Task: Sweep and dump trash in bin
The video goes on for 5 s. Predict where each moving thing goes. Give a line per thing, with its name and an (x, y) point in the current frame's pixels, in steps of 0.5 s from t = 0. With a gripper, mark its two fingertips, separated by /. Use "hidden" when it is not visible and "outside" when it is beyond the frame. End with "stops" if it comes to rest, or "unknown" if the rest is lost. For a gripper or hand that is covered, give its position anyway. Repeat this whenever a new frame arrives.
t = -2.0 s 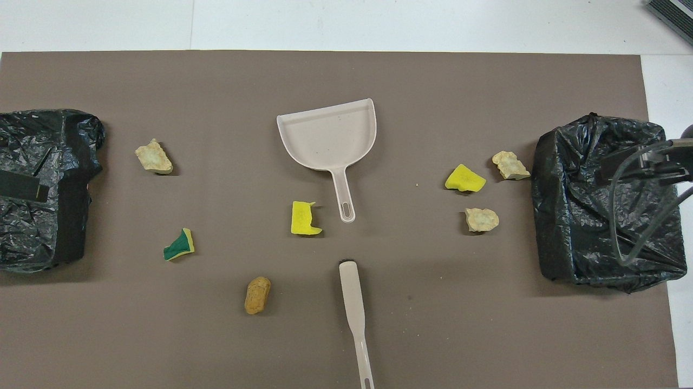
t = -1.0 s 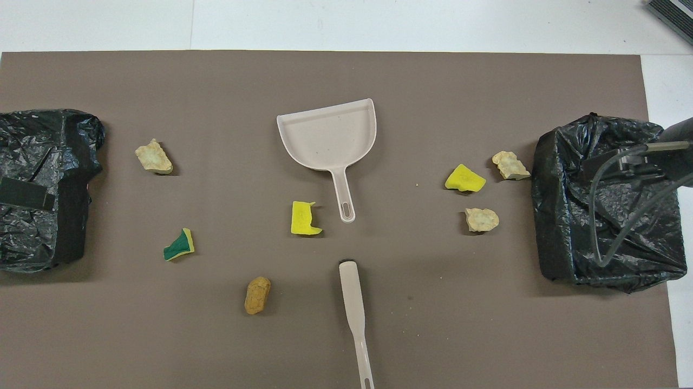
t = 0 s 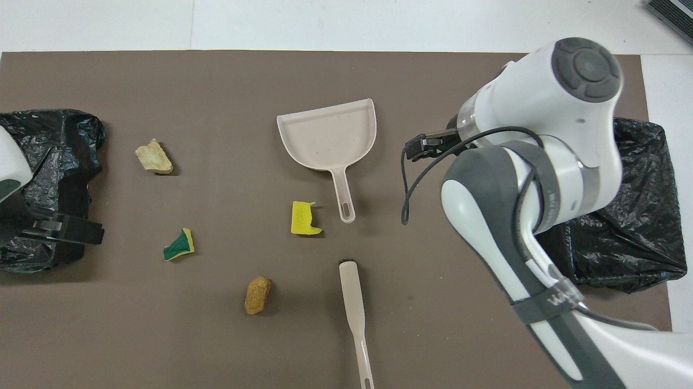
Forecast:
beige dustpan: (329, 146) (329, 146) (329, 146) (329, 146) (336, 143) (372, 136) (387, 140) (386, 143) (385, 145) (391, 154) (404, 173)
robot's left gripper: (96, 235)/(34, 227) (154, 249)/(95, 242) (201, 262)/(147, 257) (227, 270)/(175, 268) (239, 273)/(193, 272) (259, 290)/(231, 289) (314, 327)/(278, 330) (365, 345)/(331, 350) (376, 352)/(343, 355) (377, 359)/(344, 361) (377, 359)/(345, 361)
robot's right gripper: (460, 151)/(415, 155) (391, 167)/(348, 171) (364, 184)/(325, 189) (362, 196)/(336, 201) (365, 195)/(349, 198) (408, 177)/(404, 179) (420, 183)/(417, 184) (418, 188)/(407, 194) (421, 190)/(409, 196) (434, 197)/(423, 205) (468, 190)/(463, 201)

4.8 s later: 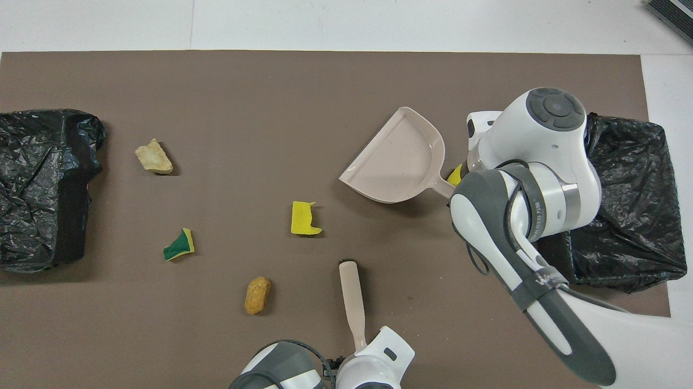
beige dustpan: (401, 161) (410, 192) (417, 212) (429, 209) (429, 208) (409, 206) (396, 207) (398, 213) (400, 220) (402, 226) (403, 232)
beige hand brush: (355, 322) (355, 322) (354, 322) (347, 318) (312, 314) (247, 300) (167, 267) (113, 209) (106, 159) (116, 166) (149, 182)
pale bread chunk: (154, 158) (154, 158) (154, 158) (154, 158) (154, 158) (154, 158) (154, 158) (154, 158) (154, 158) (156, 158) (187, 168)
robot's left gripper: (377, 359)/(345, 361) (376, 360)/(344, 360) (368, 359)/(350, 359) (363, 353)/(351, 353) (328, 348)/(316, 350) (264, 330)/(251, 335) (187, 298)/(173, 303) (117, 243)/(102, 246) (104, 191)/(91, 190) (98, 184)/(86, 181) (145, 212)/(134, 208)
robot's right gripper: (459, 192)/(450, 203) (475, 188)/(475, 201) (479, 189)/(482, 203) (483, 187)/(487, 200) (494, 177)/(499, 191) (484, 179)/(488, 193) (454, 185)/(456, 199) (460, 196)/(462, 210) (461, 201)/(464, 215) (463, 206)/(465, 220) (465, 213)/(468, 227)

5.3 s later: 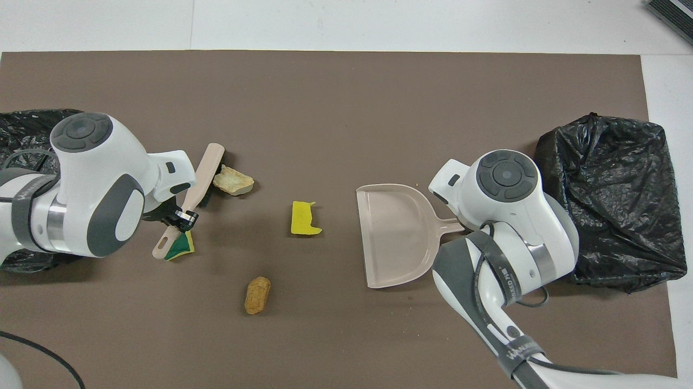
beige hand brush: (191, 199) (241, 225) (194, 244) (173, 265) (158, 283) (210, 279) (268, 281) (265, 310) (250, 338) (263, 338) (273, 316)
pale bread chunk: (233, 182) (281, 207) (281, 207) (281, 206) stops
green and yellow sponge piece: (180, 245) hidden hidden hidden (181, 243) (216, 230) (261, 227) (267, 247) (258, 267) (256, 269) (263, 256)
brown nugget: (258, 295) (258, 295) (258, 295) (258, 295) (258, 295) (258, 295) hidden hidden hidden (260, 291) (276, 269)
robot's left gripper: (184, 227)/(173, 223) (230, 255)/(219, 250) (189, 276)/(176, 274) (169, 300)/(154, 304) (164, 313)/(150, 318) (226, 299)/(215, 305) (295, 295)/(284, 302) (292, 325)/(281, 333) (265, 363)/(254, 373) (288, 362)/(279, 372) (298, 334)/(288, 343)

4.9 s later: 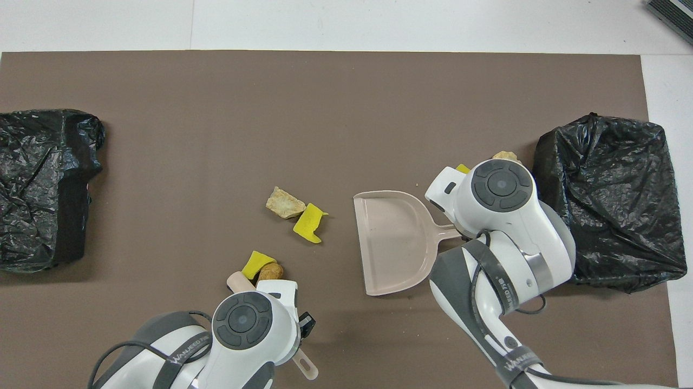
beige hand brush: (271, 324) (280, 298) (295, 291) (326, 305) (353, 298) (317, 260) (276, 236) (242, 222) (265, 233) (319, 262) (351, 270)
pale bread chunk: (285, 202) (285, 202) (285, 202) (285, 202) (285, 202) (285, 202) (285, 202) (285, 202) (302, 207) (354, 242) (378, 257)
yellow sponge piece: (310, 223) (315, 221) (326, 218) (338, 219) (341, 219) (341, 219) (341, 219) (341, 219) (341, 219) (382, 254) (400, 269)
green and yellow sponge piece: (258, 264) (281, 240) (319, 234) (394, 243) (414, 242) stops
brown nugget: (270, 277) (293, 258) (322, 254) (373, 260) (386, 265) (356, 276) (341, 282) (339, 285) (338, 286) (339, 287) hidden
robot's left gripper: (297, 341)/(288, 350) (298, 312)/(288, 318) (303, 314)/(291, 316) (331, 340)/(320, 338) (360, 339)/(348, 335) (320, 291)/(307, 289) (255, 250)/(243, 249) (204, 236)/(193, 233) (258, 260)/(247, 256) (314, 291)/(303, 287) (349, 300)/(338, 296)

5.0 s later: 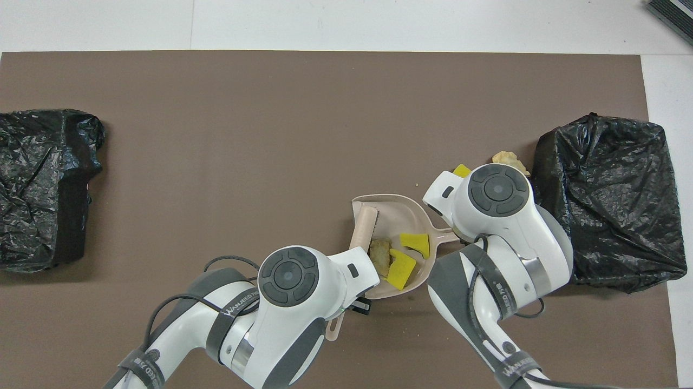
beige dustpan: (400, 245) (400, 245) (400, 245) (400, 245) (399, 246) (398, 246) (397, 246) (396, 245) (393, 239) (392, 233) (399, 226)
beige hand brush: (352, 270) (346, 287) (335, 311) (335, 331) (354, 324) (372, 301) (391, 302) (401, 320) (393, 328) (376, 331) (353, 333)
pale bread chunk: (379, 257) (377, 256) (376, 255) (376, 255) (377, 254) (384, 240) (393, 226) (396, 224) (392, 219) (390, 214) (398, 207)
yellow sponge piece: (401, 269) (401, 269) (401, 269) (401, 269) (401, 270) (402, 269) (404, 266) (406, 268) (397, 267) (387, 264) (390, 260)
green and yellow sponge piece: (416, 244) (416, 244) (416, 244) (416, 244) (415, 245) (414, 243) (414, 239) (414, 237) (408, 234) (405, 230) (413, 223)
brown nugget: hidden hidden hidden (342, 286) (346, 280) (362, 251) (379, 242) (386, 244) (379, 243) (375, 239) (383, 233)
robot's left gripper: (350, 300)/(339, 297) (361, 306)/(348, 306) (355, 336)/(343, 342) (357, 352)/(347, 360) (381, 340)/(372, 349) (399, 313)/(391, 321) (414, 319)/(404, 325) (424, 350)/(412, 353) (418, 367)/(405, 369) (388, 368)/(375, 370) (365, 375)/(352, 376)

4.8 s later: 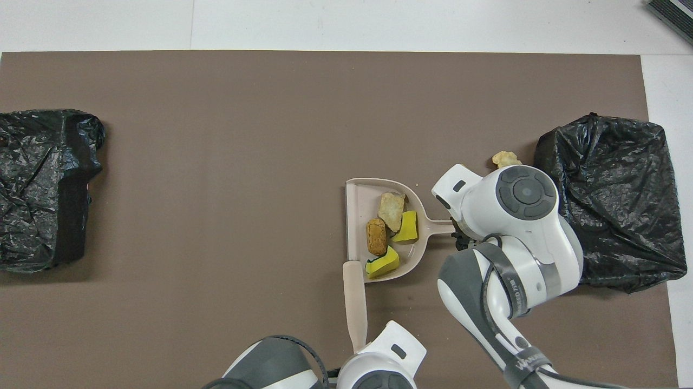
beige dustpan: (393, 229) (408, 222) (432, 212) (472, 201) (514, 200) (576, 204) (639, 209) (655, 202) (665, 198) (678, 194) (685, 185)
beige hand brush: (358, 330) (345, 339) (341, 345) stops
pale bread chunk: (392, 211) (407, 202) (429, 190) (467, 178) (508, 177) (570, 181) (635, 186) (632, 183) (592, 184) (584, 185) (584, 185)
yellow sponge piece: (382, 263) (401, 255) (424, 246) (467, 238) (508, 236) (571, 241) (637, 245) (645, 236) (638, 226) (633, 222) (639, 220)
green and yellow sponge piece: (406, 227) (423, 218) (446, 208) (487, 196) (527, 195) (591, 199) (658, 203) (666, 197) (655, 194) (663, 190) (658, 189)
brown nugget: (377, 236) (393, 229) (416, 219) (457, 210) (497, 208) (559, 212) (623, 218) (618, 217) (586, 229) (594, 242) (598, 244)
robot's left gripper: (370, 370)/(357, 371) (360, 382)/(347, 384) (356, 388)/outside outside (351, 388)/outside (363, 339)/(321, 348) (310, 262)/(262, 274) (241, 226)/(190, 238) (148, 198)/(92, 195) (117, 184)/(57, 183) (103, 189)/(41, 188)
robot's right gripper: (455, 219)/(456, 233) (473, 208)/(474, 223) (499, 194)/(501, 209) (541, 179)/(544, 194) (609, 179)/(612, 194) (666, 182)/(670, 198) outside outside outside outside outside

